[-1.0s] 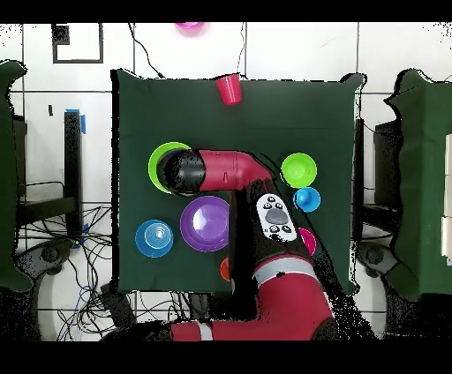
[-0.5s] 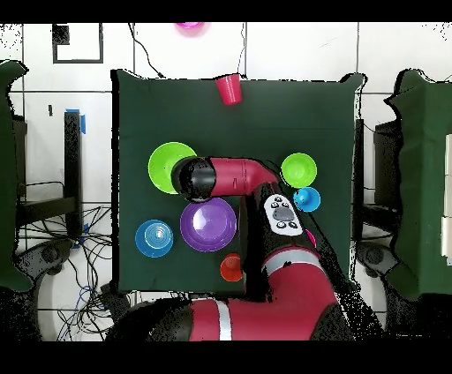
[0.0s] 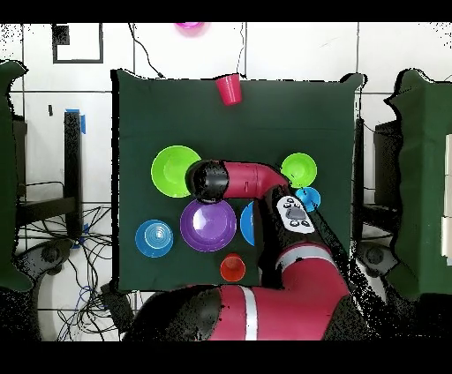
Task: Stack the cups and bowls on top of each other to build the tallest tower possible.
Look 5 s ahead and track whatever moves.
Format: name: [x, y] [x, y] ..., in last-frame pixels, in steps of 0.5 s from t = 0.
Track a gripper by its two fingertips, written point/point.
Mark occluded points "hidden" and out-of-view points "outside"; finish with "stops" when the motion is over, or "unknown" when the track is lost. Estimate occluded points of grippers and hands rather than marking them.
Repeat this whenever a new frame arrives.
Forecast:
large green bowl: [177, 171] [177, 176] [172, 181] [168, 184] [151, 180] [162, 172] [193, 162] [220, 148] [238, 131] [231, 111] [214, 103]
gripper: [198, 179]/[211, 178] [202, 174]/[215, 174] [196, 167]/[208, 169] [181, 167]/[194, 170] [176, 177]/[176, 177] [174, 169]/[174, 169] [198, 162]/[198, 162] [226, 152]/[226, 152] [247, 131]/[247, 131] [239, 106]/[239, 106] [220, 94]/[221, 90]

